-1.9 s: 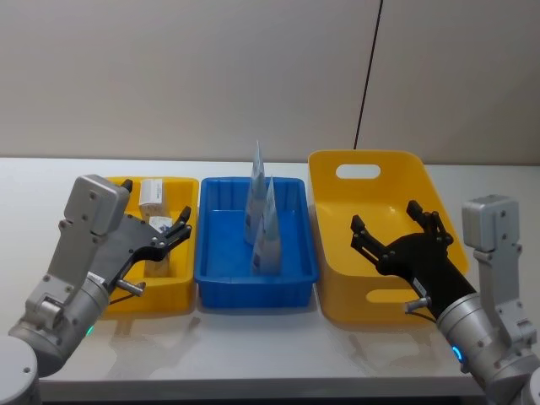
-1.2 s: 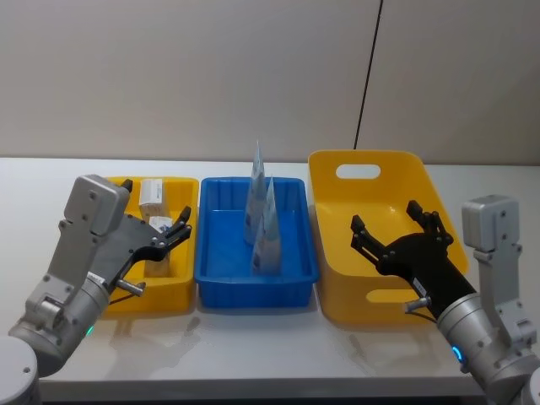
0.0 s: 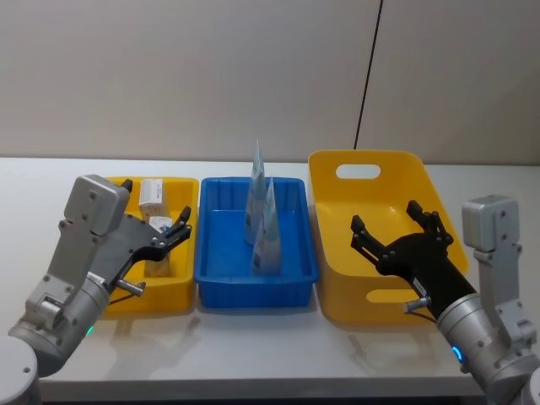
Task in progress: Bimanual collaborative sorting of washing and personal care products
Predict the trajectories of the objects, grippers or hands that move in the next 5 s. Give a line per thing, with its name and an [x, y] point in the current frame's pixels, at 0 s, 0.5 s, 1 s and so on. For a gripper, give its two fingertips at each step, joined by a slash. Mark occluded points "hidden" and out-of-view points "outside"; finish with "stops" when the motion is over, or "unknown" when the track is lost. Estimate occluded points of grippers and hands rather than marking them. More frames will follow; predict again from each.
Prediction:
white marbled soap box: [159, 246] [159, 246] [159, 246] [159, 246] [159, 246] [159, 246] [158, 246] [158, 245] [157, 245] [157, 243] [162, 231]
robot's left gripper: [131, 183]/[185, 210] [132, 184]/[187, 211] [145, 198]/[195, 226] [151, 220]/[198, 247] [145, 224]/[191, 250] [136, 224]/[182, 248] [132, 228]/[179, 248] [132, 229]/[176, 249] [142, 233]/[166, 244] [145, 235]/[162, 243] [151, 223]/[167, 231]

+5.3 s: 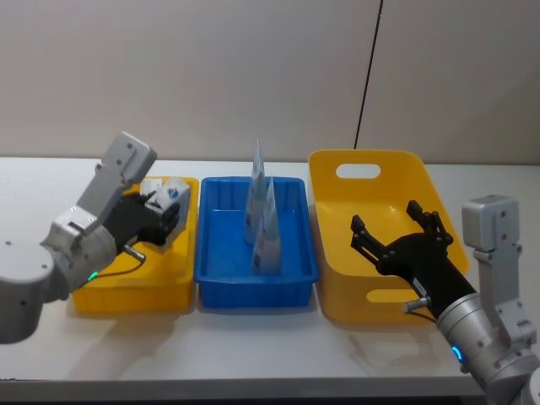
white marbled soap box: [167, 214] [190, 209] [213, 203] [235, 197] [256, 228] [270, 256] [274, 266] [276, 271] stops
robot's left gripper: [157, 199]/[174, 208] [176, 168]/[190, 181] [200, 164]/[213, 179] [226, 174]/[235, 192] [249, 201]/[254, 221] [265, 229]/[267, 250] [271, 239]/[272, 260] [272, 243]/[273, 263] stops
robot's right gripper: [356, 218]/[411, 202] [356, 218]/[411, 202] [356, 218]/[411, 202] [356, 218]/[411, 202] [356, 218]/[411, 202] [356, 218]/[411, 202] [356, 218]/[411, 202] [356, 218]/[411, 202] [348, 232]/[400, 210] [340, 258]/[385, 225] [338, 291]/[372, 244]

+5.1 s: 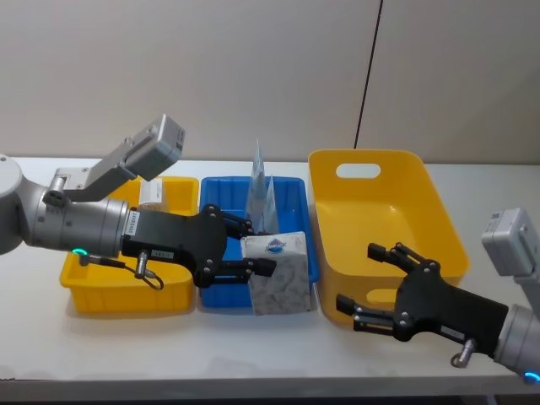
robot's left gripper: [273, 244]/[273, 265] [273, 244]/[273, 265] [273, 244]/[273, 265] [273, 244]/[273, 265] [273, 244]/[273, 265] [273, 244]/[273, 265] [273, 244]/[273, 265] [273, 244]/[273, 265] [273, 244]/[273, 265] [274, 240]/[274, 270] [273, 228]/[273, 282]
robot's right gripper: [338, 298]/[370, 248] [333, 313]/[356, 254] [322, 312]/[343, 252] [302, 311]/[322, 251] [288, 307]/[307, 249] [281, 307]/[300, 250] [279, 307]/[298, 250] [273, 308]/[293, 251] [272, 300]/[286, 260] [276, 290]/[283, 270] [278, 293]/[285, 273]

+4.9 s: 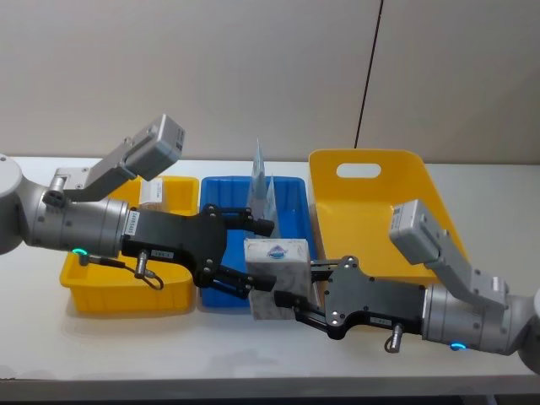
white marbled soap box: [278, 278] [295, 275] [324, 252] [359, 218] [391, 191] [418, 174] [430, 177] [426, 185] [419, 201] [398, 236] [386, 254]
robot's left gripper: [273, 230]/[274, 280] [263, 219]/[267, 276] [239, 204]/[251, 257] [221, 198]/[237, 247] [215, 196]/[232, 244] stops
robot's right gripper: [277, 292]/[284, 273] [292, 292]/[299, 273] [321, 265]/[331, 249] [353, 227]/[367, 214] [384, 199]/[401, 189] [411, 180]/[430, 173] [424, 186]/[442, 183] [418, 197]/[435, 193] [413, 195]/[431, 191] [400, 197]/[441, 187] [393, 199]/[446, 187]

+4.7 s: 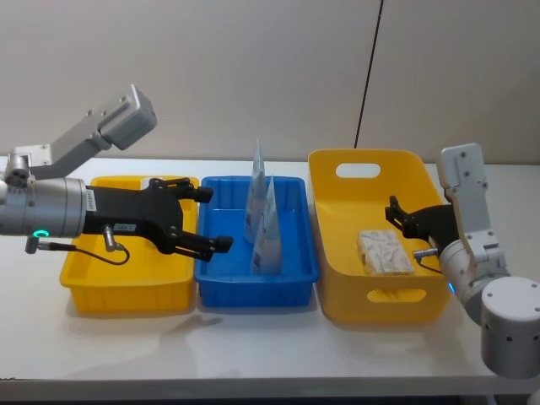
robot's right gripper: [395, 198]/[445, 187] [387, 201]/[440, 187] [354, 201]/[405, 181] [320, 197]/[371, 175] [289, 201]/[340, 178] [269, 205]/[318, 185] [255, 209]/[304, 189] [249, 204]/[297, 184] [250, 204]/[294, 186] [261, 200]/[283, 191] [271, 198]/[275, 196]

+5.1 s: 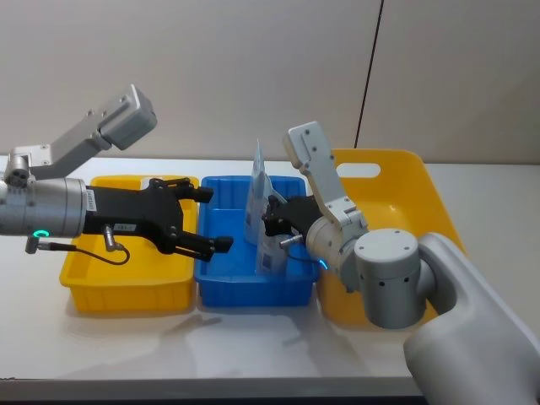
light blue refill pouch: [273, 230] [281, 221] [307, 176] [332, 132] [367, 112] [379, 131] [345, 215] [348, 247] [363, 262] [371, 272] [371, 273]
robot's right gripper: [273, 197]/[274, 197] [282, 180]/[284, 180] [299, 134]/[301, 134] [338, 85]/[340, 85] [388, 70]/[390, 70] [395, 93]/[397, 93] [385, 106]/[401, 103] [371, 112]/[413, 103] [361, 118]/[414, 106] [340, 139]/[391, 123] [315, 182]/[360, 159]

